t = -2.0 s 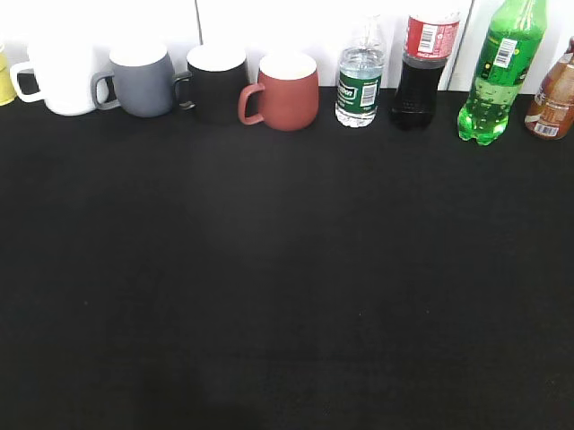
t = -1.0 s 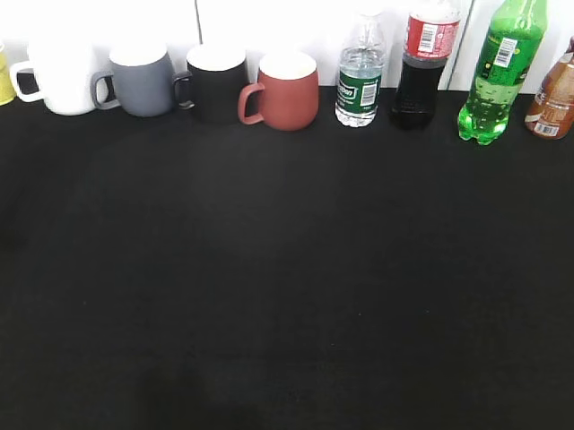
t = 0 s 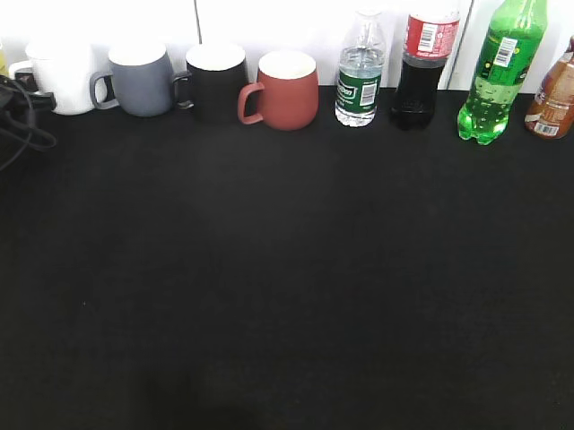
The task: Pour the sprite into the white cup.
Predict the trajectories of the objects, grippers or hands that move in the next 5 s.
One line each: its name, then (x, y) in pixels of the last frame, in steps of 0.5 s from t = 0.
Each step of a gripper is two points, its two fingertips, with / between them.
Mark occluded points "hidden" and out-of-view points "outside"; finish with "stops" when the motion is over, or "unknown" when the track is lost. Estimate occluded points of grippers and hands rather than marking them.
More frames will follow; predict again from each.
white mug: (61, 78) (61, 78) (44, 75) (46, 65) (138, 88) (137, 88) (137, 88) (139, 90) (174, 132) (204, 171) (213, 193)
green Sprite bottle: (503, 64) (503, 64) (503, 64) (503, 64) (503, 64) (503, 64) (506, 64) (523, 59) (420, 56) (337, 58) (334, 81)
robot's left gripper: (6, 90)/(28, 86) (22, 78)/(27, 77) (5, 85)/(9, 84) outside (85, 34)/(90, 35) (85, 34)/(90, 35) (85, 34)/(90, 35) (86, 34)/(91, 35) (153, 92)/(158, 94) (176, 123)/(181, 125) (186, 135)/(190, 138)
robot's right gripper: outside outside outside outside outside (490, 104)/(544, 102) (464, 90)/(510, 93) (492, 67)/(524, 68) (366, 97)/(388, 63) (378, 75)/(390, 36) (380, 64)/(385, 25)

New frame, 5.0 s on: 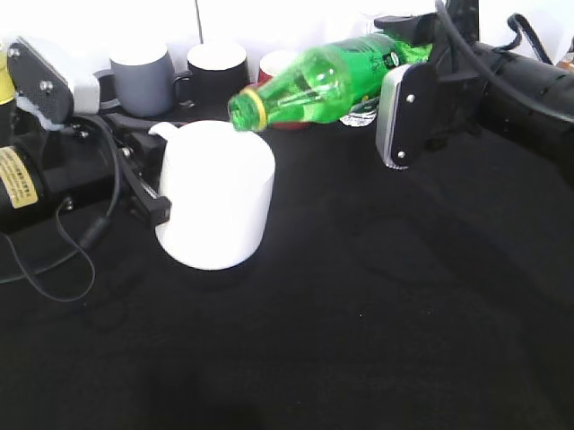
white mug: (213, 193) (213, 197) (211, 186) (180, 125) (73, 98) (35, 72) (62, 80) stops
green Sprite bottle: (334, 81) (334, 85) (343, 74) (400, 17) (424, 21) (434, 23) (434, 24) (456, 30) (554, 59) (509, 60) (501, 60)
robot's left gripper: (186, 135)/(190, 138) (187, 137)/(190, 140) (187, 137)/(190, 139) (142, 73)/(146, 74) outside outside (23, 69)/(27, 69) outside/(18, 97) (48, 31)/(73, 35) (104, 47)/(128, 54) (101, 57)/(126, 65)
robot's right gripper: (380, 64)/(385, 25) (381, 62)/(383, 23) (380, 60)/(384, 21) (365, 41)/(396, 26) (394, 34)/(426, 31) (395, 34)/(426, 31) (394, 36)/(426, 33) (410, 33)/(443, 31) (519, 77)/(550, 78) (468, 86)/(505, 85) (484, 87)/(532, 85)

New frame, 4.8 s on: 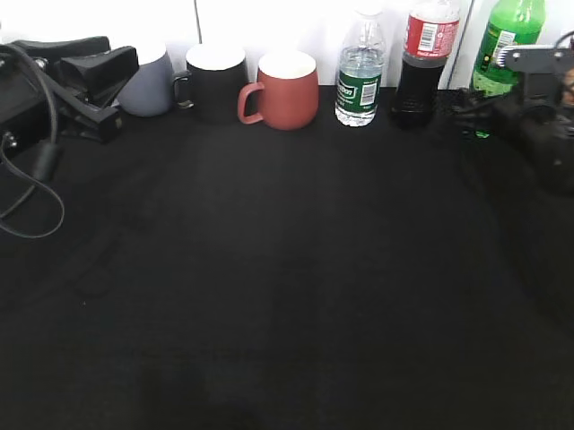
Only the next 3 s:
robot's left gripper: (105, 51)/(128, 58) (18, 106)/(58, 110) outside stops
robot's right gripper: (468, 98)/(512, 96) (530, 107)/outside outside stops

